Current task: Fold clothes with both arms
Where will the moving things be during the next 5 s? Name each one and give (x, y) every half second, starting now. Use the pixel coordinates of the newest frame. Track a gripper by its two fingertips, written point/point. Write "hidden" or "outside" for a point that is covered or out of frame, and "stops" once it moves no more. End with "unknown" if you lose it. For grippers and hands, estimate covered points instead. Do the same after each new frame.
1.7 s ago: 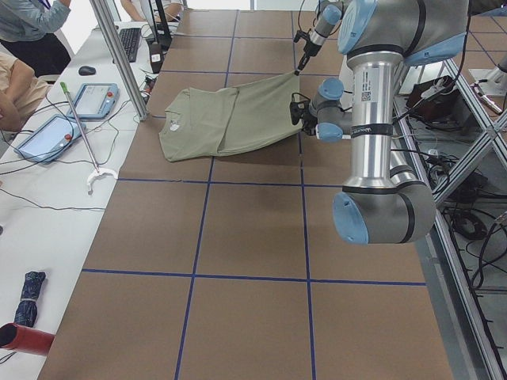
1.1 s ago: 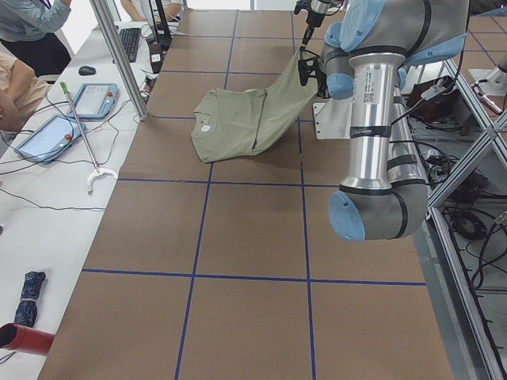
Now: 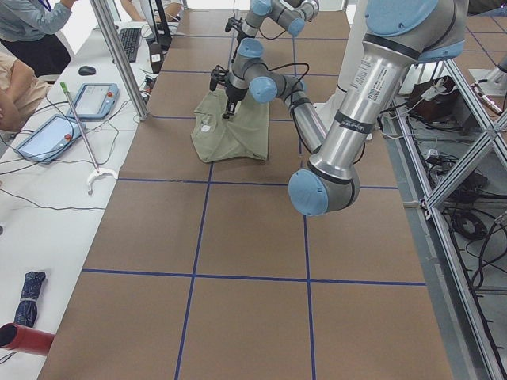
robot's left gripper: (227, 118)/(228, 117) (209, 136)/(209, 135) (202, 154)/(202, 153) (202, 155)/(202, 154) (205, 151)/(210, 138) (234, 153)/(237, 138) (253, 160)/(254, 147) (260, 160)/(260, 148) (260, 161)/(261, 150) (260, 161)/(261, 151) (260, 158)/(260, 158)
robot's right gripper: (235, 64)/(235, 64) (219, 75)/(219, 75) (209, 82)/(209, 81) (207, 83)/(208, 81) (208, 85)/(212, 76) (212, 83)/(215, 73) stops

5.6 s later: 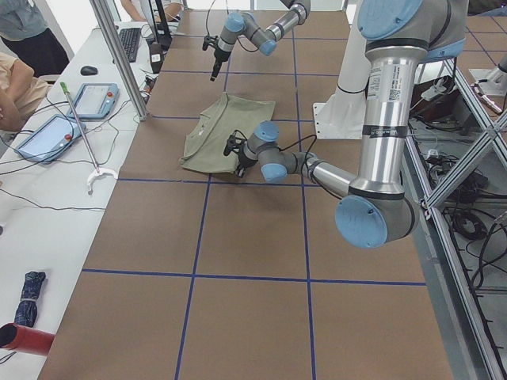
olive green shirt: (226, 135) (217, 140) (208, 145) (200, 151) stops
robot's left gripper: (236, 173)/(237, 173) (183, 180)/(184, 179) (154, 180)/(154, 179) (154, 179)/(163, 169) (162, 178)/(174, 164) (164, 178)/(176, 164) stops
robot's right gripper: (212, 82)/(215, 72) (213, 81)/(215, 72) (213, 81)/(216, 72) (208, 94)/(212, 85) (204, 113)/(210, 105) (208, 119)/(212, 113) (210, 123)/(213, 118) stops

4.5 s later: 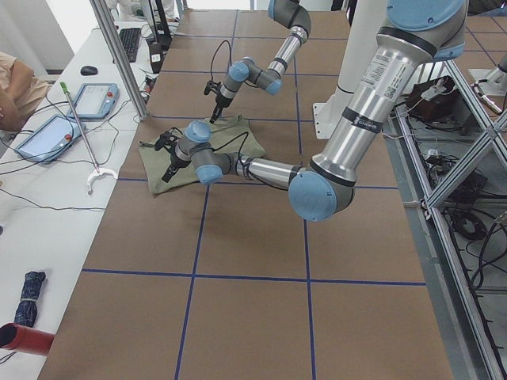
olive green shirt: (199, 151) (199, 150) (210, 142) (224, 132) (237, 122) stops
robot's right gripper: (212, 123)/(214, 118) (212, 121)/(212, 121) (219, 113)/(220, 113) (251, 100)/(251, 100) (263, 92)/(263, 92) (263, 93)/(263, 90) (265, 101)/(263, 91) (276, 105)/(271, 95) (280, 106)/(276, 99) (283, 106)/(279, 101) (279, 100)/(279, 100)

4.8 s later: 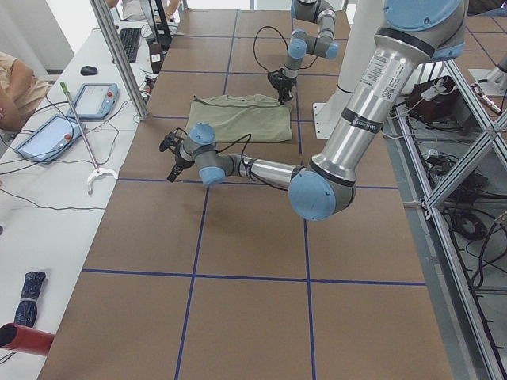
robot's left gripper: (171, 179)/(182, 165) (172, 179)/(183, 165) (175, 179)/(186, 164) (175, 179)/(186, 165) (176, 179)/(186, 165) (177, 179)/(187, 165) (177, 179)/(187, 165) (178, 180)/(188, 165) (181, 181)/(191, 166) (182, 181)/(192, 167) (183, 178)/(192, 162)
robot's right gripper: (281, 104)/(279, 102) (279, 95)/(279, 95) (284, 94)/(284, 94) (290, 98)/(289, 94) (283, 100)/(281, 89) (281, 106)/(278, 95) (279, 106)/(277, 103) (276, 103)/(276, 103) (277, 96)/(277, 96) (283, 95)/(283, 95) (283, 99)/(282, 91)

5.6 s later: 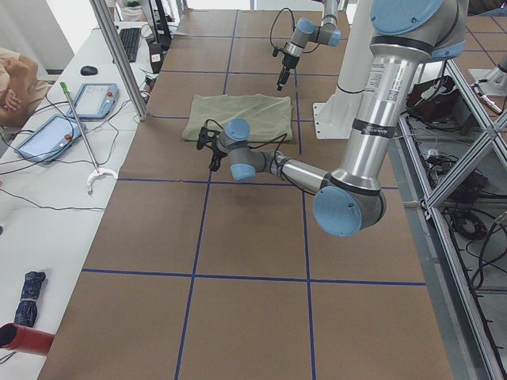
robot's left gripper: (217, 166)/(221, 147) (261, 148)/(259, 129) (284, 142)/(278, 125) (287, 140)/(281, 124) (287, 141)/(282, 125) (287, 141)/(282, 127) (285, 134)/(285, 133) stops
robot's right gripper: (278, 90)/(278, 86) (270, 85)/(273, 82) (267, 84)/(271, 82) (267, 84)/(271, 82) (267, 84)/(271, 82) (267, 85)/(271, 82) (266, 86)/(271, 84) (273, 96)/(279, 93) (284, 104)/(290, 100) stops

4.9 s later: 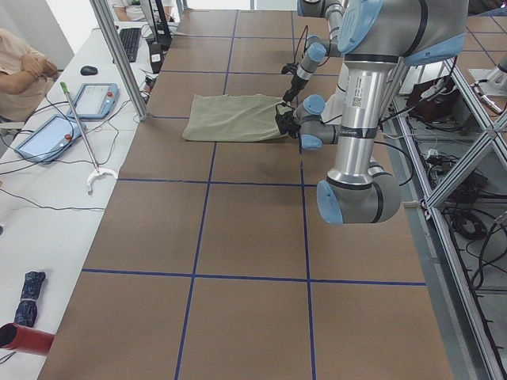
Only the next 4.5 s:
olive green shirt: (238, 119) (238, 119) (241, 119) (250, 118) (259, 118) (257, 120) (252, 123) (248, 125) stops
robot's left gripper: (285, 131)/(285, 130) (285, 131)/(285, 130) (285, 129)/(285, 128) (294, 105)/(294, 104) (302, 96)/(301, 95) (277, 108)/(277, 107) (249, 122)/(249, 121) (237, 132)/(237, 131) (234, 133)/(234, 131) (227, 136)/(230, 123)
robot's right gripper: (283, 107)/(289, 103) (282, 108)/(287, 105) (283, 105)/(283, 105) (287, 89)/(288, 89) (292, 78)/(292, 77) (268, 88)/(268, 87) (250, 100)/(250, 99) (244, 103)/(244, 102) (240, 105)/(241, 104) (237, 105)/(242, 99)

